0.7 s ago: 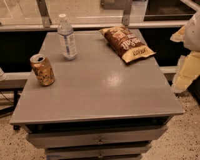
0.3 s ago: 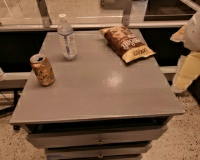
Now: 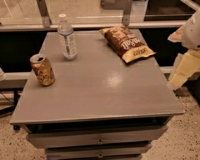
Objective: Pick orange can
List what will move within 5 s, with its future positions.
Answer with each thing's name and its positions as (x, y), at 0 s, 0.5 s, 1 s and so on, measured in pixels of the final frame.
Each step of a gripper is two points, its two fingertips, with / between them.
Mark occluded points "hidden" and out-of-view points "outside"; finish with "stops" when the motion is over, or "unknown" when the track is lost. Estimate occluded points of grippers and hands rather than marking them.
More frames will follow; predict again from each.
robot gripper: (171, 87)/(168, 38) (146, 84)/(152, 44) (122, 78)/(135, 42) (106, 73)/(124, 38) (102, 76)/(118, 41) (83, 85)/(100, 51) (67, 90)/(84, 57) (52, 92)/(70, 59) (40, 92)/(59, 58) (33, 84)/(49, 60) (34, 77)/(44, 62)

